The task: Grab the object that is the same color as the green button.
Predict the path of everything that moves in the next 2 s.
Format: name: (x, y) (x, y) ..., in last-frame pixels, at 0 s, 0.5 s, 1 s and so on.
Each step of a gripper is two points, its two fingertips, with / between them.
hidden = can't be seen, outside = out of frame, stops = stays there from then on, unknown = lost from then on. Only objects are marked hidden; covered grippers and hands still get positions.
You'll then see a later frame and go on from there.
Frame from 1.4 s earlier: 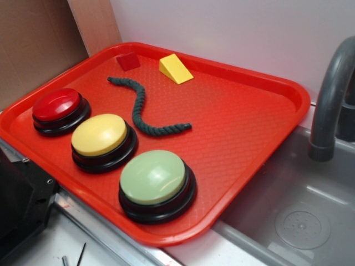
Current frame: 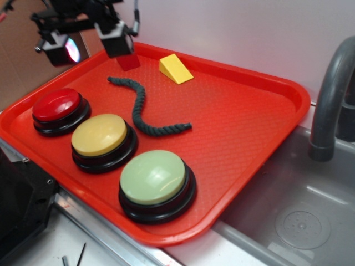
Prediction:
dark green rope: (138, 112) (138, 112) (142, 112) (137, 103) (119, 61)
robot's right gripper: (72, 68)/(115, 60) (118, 109)/(157, 103) (143, 111)/(167, 107) (140, 110)/(153, 109) (136, 51)/(148, 53)

